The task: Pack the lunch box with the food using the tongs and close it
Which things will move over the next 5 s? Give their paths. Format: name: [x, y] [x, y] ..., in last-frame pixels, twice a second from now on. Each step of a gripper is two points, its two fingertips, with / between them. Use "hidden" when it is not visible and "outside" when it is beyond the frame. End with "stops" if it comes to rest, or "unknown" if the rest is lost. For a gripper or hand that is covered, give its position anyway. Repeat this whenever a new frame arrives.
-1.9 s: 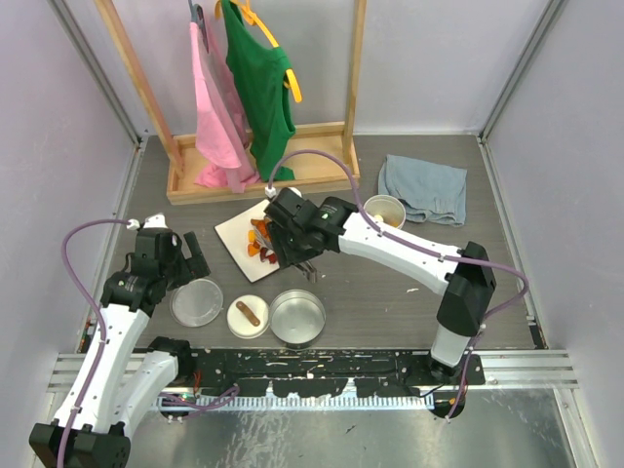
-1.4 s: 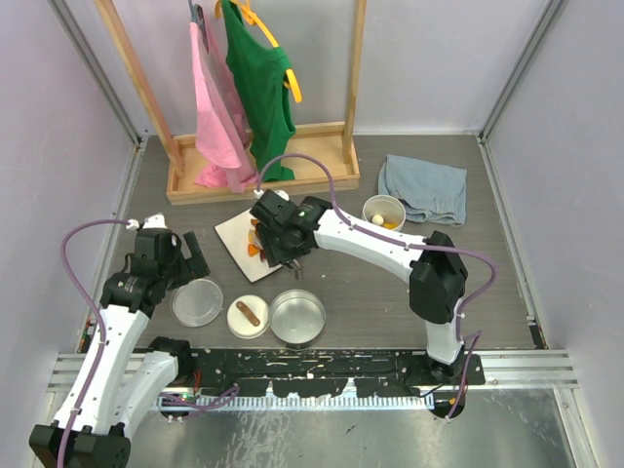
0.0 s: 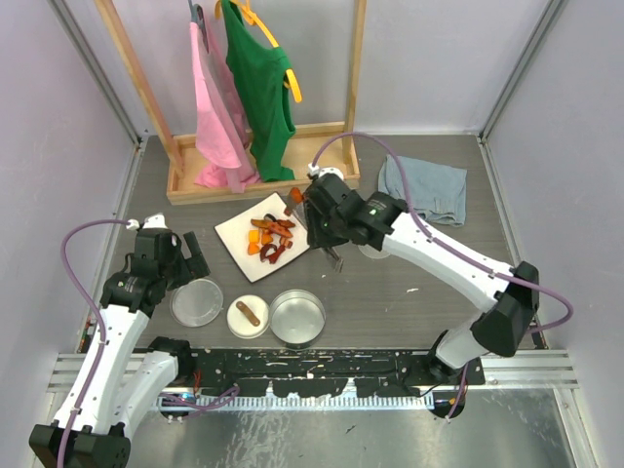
metal tongs: [317, 235] [353, 233] [389, 237] [402, 245] [401, 247] [398, 246] [379, 232] [349, 236] [319, 248] [303, 245] [299, 248]
orange fried drumstick: [294, 199] [332, 194] [370, 199] [384, 214] hidden hidden hidden hidden hidden [393, 221] [393, 221]
robot's right gripper: [310, 240]/[323, 238] [346, 240]/[359, 237] [389, 237]/[404, 235] [400, 248]/[414, 245] [400, 255]/[416, 251] [399, 250]/[420, 245] [369, 233]/[389, 232] [330, 242]/[347, 239] [314, 258]/[331, 253] [300, 256]/[316, 250] [295, 258]/[310, 250]

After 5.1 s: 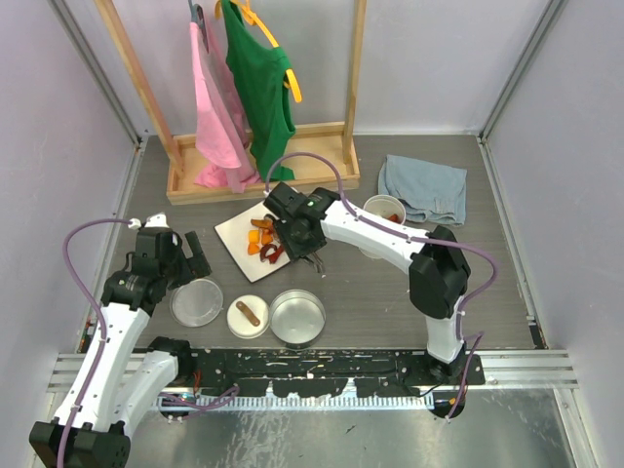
metal tongs: [298, 249] [300, 246] [302, 243] [308, 250] [320, 268] [331, 290] [343, 317] [345, 305] [332, 304] [331, 305] [330, 287]
round metal tin: [297, 318] [297, 318] [297, 318] [297, 318] [297, 318] [297, 318] [299, 313] [305, 295] stops
orange chicken wing: [279, 229] [279, 227] [280, 224] [280, 232] [282, 252] [285, 277] [296, 306] [309, 290] [291, 292] [291, 295] [296, 294]
robot's right gripper: [296, 259]/[310, 251] [299, 258]/[309, 252] [298, 250]/[307, 245] [303, 253]/[311, 249] [310, 268]/[319, 264] [326, 302]/[334, 298] [337, 331]/[344, 327] [345, 311]/[354, 308] [324, 314]/[332, 311] [324, 319]/[336, 314] [321, 298]/[336, 293]

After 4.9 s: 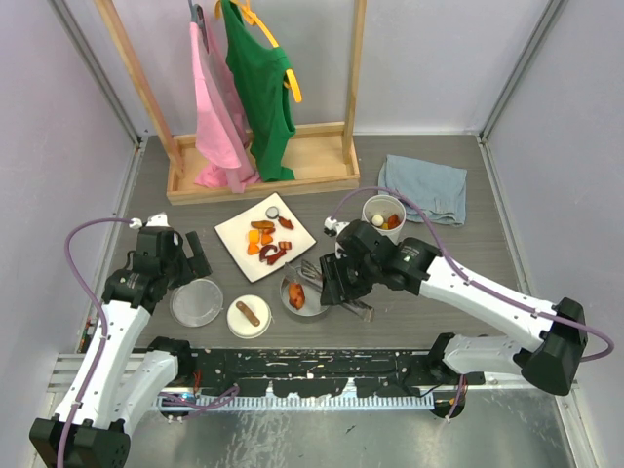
metal tongs: [332, 291] [319, 273] [306, 255] [301, 255] [301, 257] [302, 257] [306, 253] [318, 261] [334, 284] [335, 292] [332, 291]
striped pork belly piece: [285, 245] [285, 245] [285, 245] hidden hidden hidden [288, 233] [290, 239] [302, 270] [305, 282] [309, 284]
robot's right gripper: [322, 302]/[337, 297] [315, 276]/[332, 271] [299, 264]/[316, 257] [301, 270]/[315, 263] [303, 269]/[315, 263] [305, 268]/[315, 263] [304, 260]/[314, 256] [312, 268]/[321, 264] [332, 295]/[340, 290] [330, 305]/[340, 299] [329, 304]/[342, 297]

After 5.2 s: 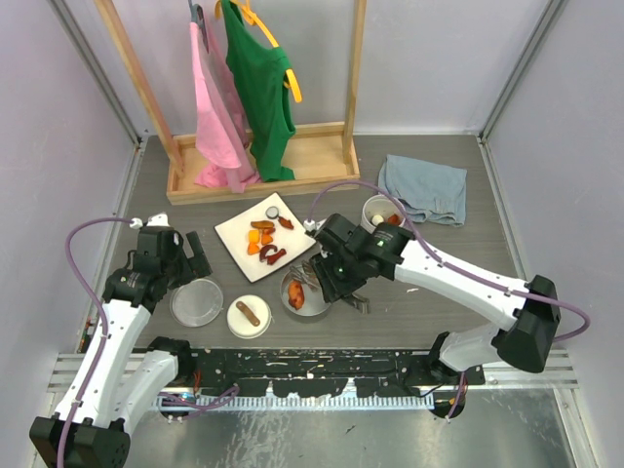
metal tongs: [331, 289] [315, 264] [307, 254] [298, 245] [299, 243] [300, 241] [304, 242] [314, 259] [324, 277] [337, 294] [339, 298]
small reddish-brown drumstick: [286, 223] [286, 223] hidden hidden hidden hidden hidden hidden [296, 258] [306, 280] [308, 290]
robot's right gripper: [326, 299]/[339, 292] [309, 274]/[323, 267] [305, 261]/[319, 255] [298, 252]/[310, 245] [301, 247]/[313, 239] [300, 250]/[310, 244] [302, 252]/[311, 247] [308, 260]/[318, 256] [324, 291]/[333, 285] [340, 312]/[349, 306] [333, 312]/[345, 304]

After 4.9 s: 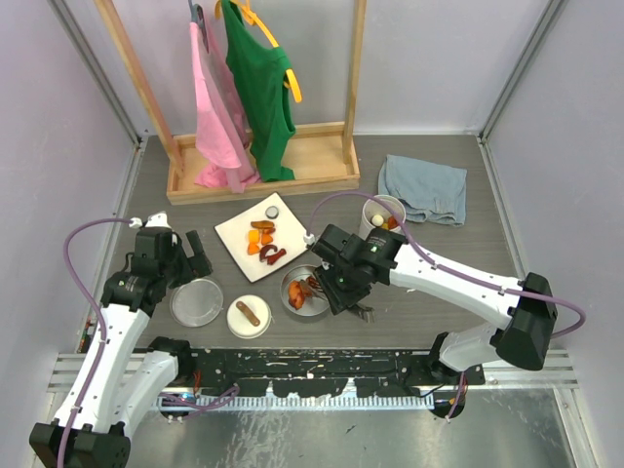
metal tongs: [339, 298] [334, 295] [325, 274] [314, 267] [302, 266] [292, 265] [295, 262] [295, 262] [296, 262] [298, 258] [302, 256]
dark red sausage: [276, 256] [276, 256] [276, 256] hidden hidden hidden hidden hidden hidden hidden [283, 232]
robot's right gripper: [334, 312]/[345, 305] [331, 306]/[344, 297] [320, 284]/[334, 276] [307, 276]/[321, 268] [293, 280]/[308, 271] [292, 277]/[307, 268] [295, 275]/[310, 266] [297, 274]/[309, 266] [298, 273]/[311, 265] [300, 269]/[311, 263] [300, 264]/[311, 258]

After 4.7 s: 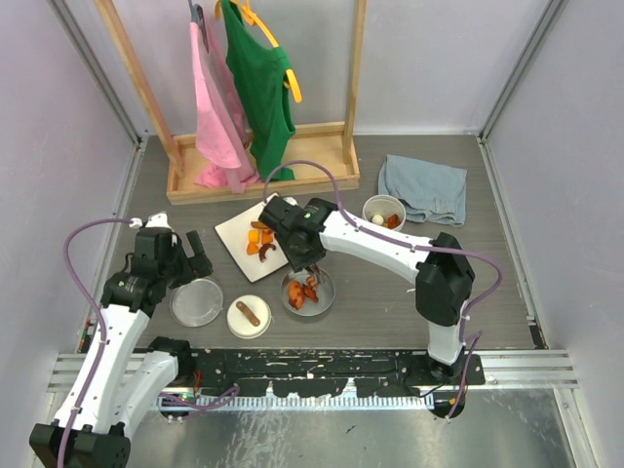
metal tongs: [299, 256] [305, 255] [325, 276] [332, 290] [338, 298] [344, 306] [332, 298] [315, 283] [301, 275] [291, 273] [280, 270]
dark red sausage: hidden [283, 232] [297, 250] hidden hidden hidden hidden [328, 289] stops
robot's right gripper: [301, 267]/[312, 261] [303, 266]/[313, 261] [323, 285]/[333, 279] [334, 310]/[344, 304] [339, 318]/[350, 311] [341, 321]/[354, 313] [336, 313]/[351, 304] [316, 295]/[332, 287] [289, 288]/[304, 280] [279, 287]/[292, 279] [278, 284]/[290, 277]

